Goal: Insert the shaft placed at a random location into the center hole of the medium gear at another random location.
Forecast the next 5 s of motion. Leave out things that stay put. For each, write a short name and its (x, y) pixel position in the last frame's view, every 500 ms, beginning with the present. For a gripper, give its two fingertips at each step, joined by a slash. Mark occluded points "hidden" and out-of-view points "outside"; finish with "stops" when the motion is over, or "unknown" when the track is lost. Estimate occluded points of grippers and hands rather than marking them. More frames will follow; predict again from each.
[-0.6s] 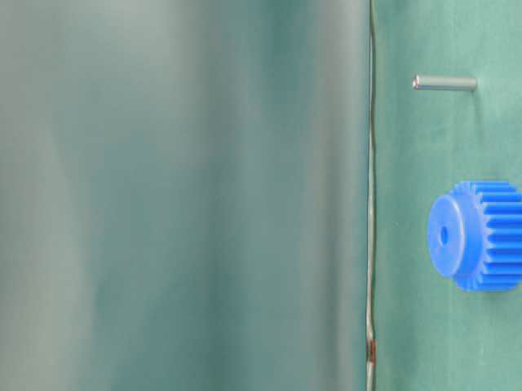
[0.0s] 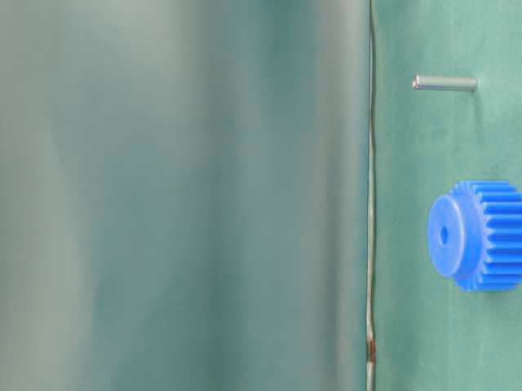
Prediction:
silver metal shaft: (445, 83) (445, 83) (445, 83) (445, 83) (446, 84) (429, 88) (364, 91) (348, 97) (355, 147) (363, 209) (369, 237)
black robot gripper: outside outside (399, 81)/(378, 75) (424, 90)/(401, 81) (422, 91)/(412, 86) (400, 95)/(395, 92) (335, 99)/(332, 95) (319, 106)/(316, 102) (324, 156)/(321, 151) (331, 216)/(328, 212) (336, 244)/(332, 239)

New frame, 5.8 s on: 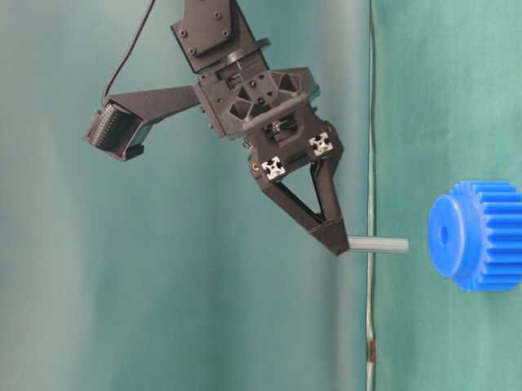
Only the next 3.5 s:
silver metal shaft: (375, 244) (404, 244) (397, 238) (410, 237) (427, 237) (438, 236) (447, 236) (456, 236)
black robot gripper: (341, 253)/(338, 248) (371, 257)/(367, 251) (364, 249)/(360, 243) (377, 248)/(373, 242) (395, 247)/(390, 242) (408, 250)/(400, 242) (420, 254)/(407, 242) (432, 259)/(413, 243)

